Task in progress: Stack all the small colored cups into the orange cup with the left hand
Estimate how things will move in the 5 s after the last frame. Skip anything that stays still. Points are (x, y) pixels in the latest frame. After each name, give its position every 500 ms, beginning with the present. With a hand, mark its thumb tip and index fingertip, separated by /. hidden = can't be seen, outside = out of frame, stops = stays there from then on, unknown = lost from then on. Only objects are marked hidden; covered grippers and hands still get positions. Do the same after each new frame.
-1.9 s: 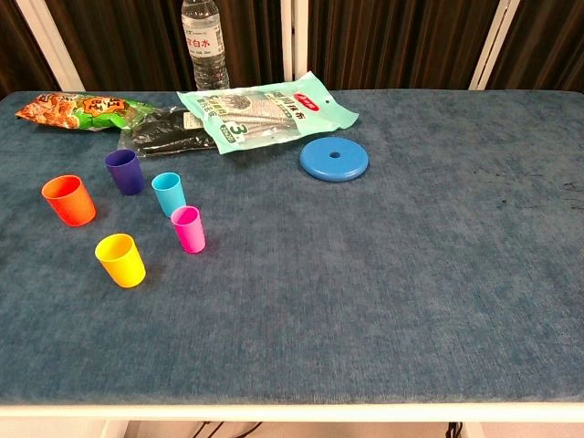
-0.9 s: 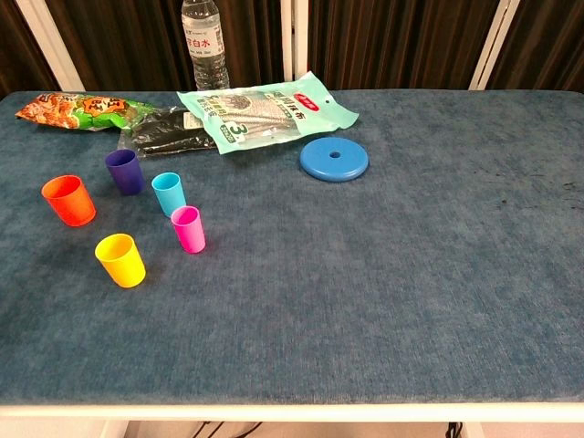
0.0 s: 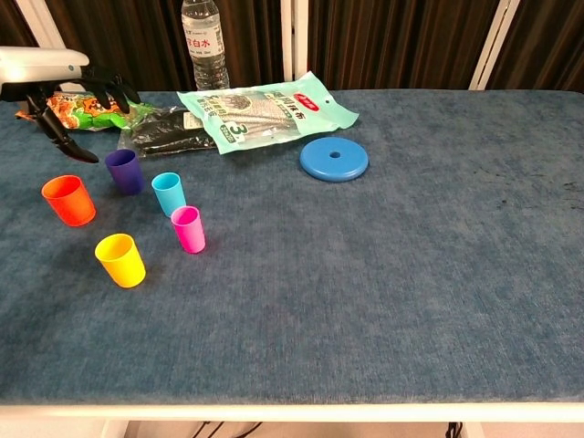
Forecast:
purple cup: (125, 172) (125, 172) (126, 171) (126, 163) (82, 131) (57, 153) (52, 169) (64, 191) (68, 197) hidden hidden
five-fingered robot hand: (96, 161)/(127, 111) (112, 179)/(135, 141) (122, 179)/(134, 152) (124, 168)/(130, 145) (80, 138)/(87, 110) (55, 162)/(59, 131) (52, 181)/(55, 150) (50, 178)/(69, 141) (63, 232)/(99, 186) (98, 269)/(133, 222) (111, 277)/(142, 235)

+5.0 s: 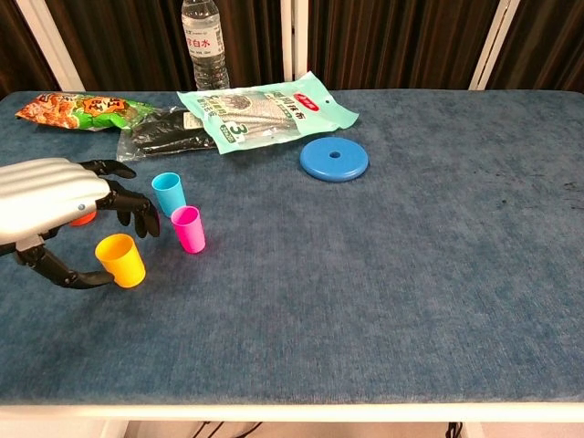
yellow cup: (120, 260) (120, 260) (120, 254) (80, 170) (60, 157) (54, 165) (58, 180) (68, 195) stops
five-fingered robot hand: (112, 277)/(142, 236) (120, 275)/(136, 245) (123, 268)/(131, 238) (85, 182)/(89, 150) (68, 163)/(67, 135) (62, 170)/(60, 144) (60, 174)/(67, 142) (88, 171)/(111, 129) (143, 181)/(165, 143) (160, 203)/(172, 174) (162, 200)/(165, 174)

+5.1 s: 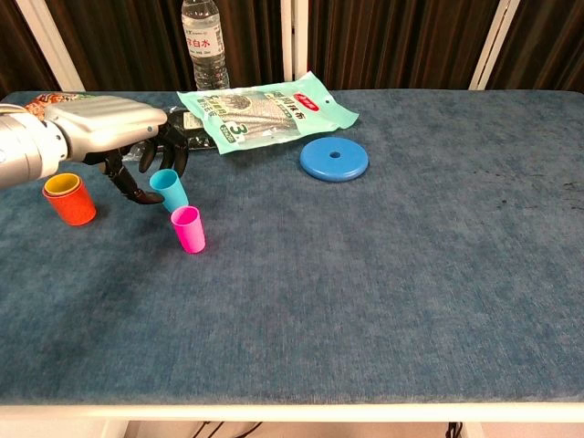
light blue cup: (169, 191) (111, 122) (60, 148) (55, 168) (68, 193) (68, 193) hidden hidden hidden (68, 193) (68, 193)
pink cup: (188, 229) (188, 229) (188, 229) (188, 229) (188, 229) (188, 229) (188, 229) (188, 229) (186, 226) (137, 183) (66, 150)
five-fingered robot hand: (162, 199)/(164, 173) (105, 130)/(104, 101) (55, 156)/(50, 129) (47, 172)/(49, 143) (52, 182)/(80, 134) (120, 219)/(158, 166) (162, 242)/(184, 203) (174, 242)/(188, 208) (179, 238)/(183, 208) (133, 193)/(129, 165) (64, 158)/(56, 131)

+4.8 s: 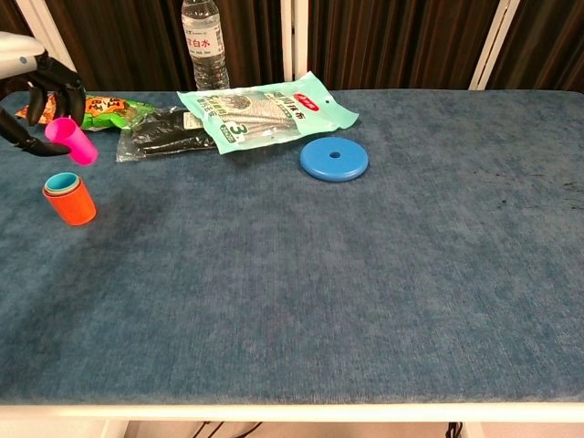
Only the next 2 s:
pink cup: (71, 141) (59, 163) (52, 166) (68, 193) (68, 193)
five-fingered robot hand: (69, 150)/(60, 122) (57, 172)/(49, 145) (50, 174)/(42, 147) (45, 166)/(70, 118) outside

